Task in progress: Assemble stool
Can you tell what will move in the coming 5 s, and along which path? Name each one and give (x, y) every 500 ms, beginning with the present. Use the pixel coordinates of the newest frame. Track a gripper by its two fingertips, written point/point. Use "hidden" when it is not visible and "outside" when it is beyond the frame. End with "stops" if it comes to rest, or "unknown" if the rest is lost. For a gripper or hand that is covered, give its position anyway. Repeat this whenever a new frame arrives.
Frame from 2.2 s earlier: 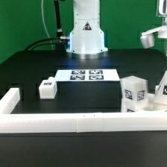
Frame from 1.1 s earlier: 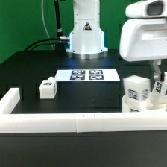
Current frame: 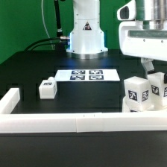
white tagged stool leg: (137, 94) (136, 94) (136, 94) (136, 94) (136, 94) (136, 94) (136, 94) (135, 93) (132, 92) (129, 91) (129, 90)
gripper: (154, 79)/outside (153, 78)/outside (156, 72)/outside (153, 70)/outside (158, 67)/outside outside outside/(163, 73) outside/(151, 80) (164, 89)/(156, 83) (153, 88)/(158, 84) (152, 88)/(163, 85)

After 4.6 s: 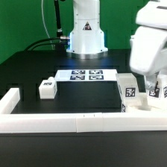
round white stool seat: (147, 107) (147, 107) (147, 107) (147, 107) (147, 107) (148, 107) (147, 105) (146, 103) (146, 105) (146, 106) (145, 106)
white tagged stool leg: (158, 91) (159, 91) (159, 92) (158, 92) (161, 91) (164, 92) (164, 91) (162, 90) (161, 91) (161, 91) (160, 92)
gripper: (152, 88)/(159, 84) (152, 87)/(163, 85) (150, 87)/outside (152, 86)/outside (159, 86)/outside (166, 85)/outside outside outside outside outside (163, 71)/outside

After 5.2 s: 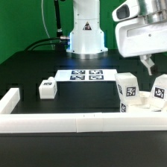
white tagged stool leg: (128, 90) (128, 90) (129, 90) (128, 90) (127, 88) (129, 83) (134, 82) (137, 82) stops
white tagged stool leg: (160, 92) (160, 92) (161, 92) (160, 92) (159, 93) (149, 93) (140, 94) (135, 95) stops
gripper: (159, 72)/outside (153, 75)/outside (151, 85)/outside (150, 90)/outside (149, 89)/(164, 85) (141, 86)/(159, 86) (138, 85)/(152, 89) (135, 83)/(155, 92) (119, 61)/(143, 66) (121, 63)/(144, 69) (84, 68)/(108, 70)

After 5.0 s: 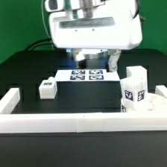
white tagged stool leg: (48, 88) (48, 88) (48, 88) (48, 88) (48, 88) (48, 88) (48, 88) (48, 88) (48, 88) (48, 88) (48, 75)
gripper: (84, 68)/(108, 70) (77, 72)/(106, 72) (43, 81)/(72, 77) (40, 82)/(69, 77) (32, 80)/(60, 77) (36, 85)/(62, 83) (34, 86)/(60, 84) (32, 87)/(58, 86) (34, 89)/(59, 88) (39, 88)/(52, 88) (39, 88)/(52, 87)

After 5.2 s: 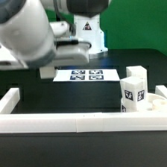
white tagged stool leg: (48, 67) (56, 60) (63, 53) (80, 44) (128, 35) (141, 41) (149, 48) (157, 56) (161, 67) (161, 75) (163, 82)
gripper: (41, 73)/(54, 72) (41, 66)/(55, 65) (65, 38)/(81, 37) (71, 39)/(88, 39) (115, 28)/(133, 27) (142, 31)/(160, 29) (152, 38)/outside (155, 47)/outside (151, 58)/outside (152, 66)/outside (154, 72)/outside

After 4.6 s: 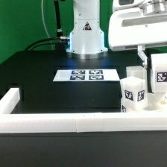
white tagged stool leg: (134, 94) (136, 94) (138, 94) stops
white tagged stool leg: (162, 77) (163, 83) (163, 84) (163, 85) (161, 86) stops
gripper: (152, 67)/outside (154, 73)/outside (155, 74)/outside (152, 74)/outside (147, 75)/outside (147, 75)/outside (150, 69)/outside (147, 68)/outside (147, 63)/outside (150, 66)/outside (148, 73)/outside

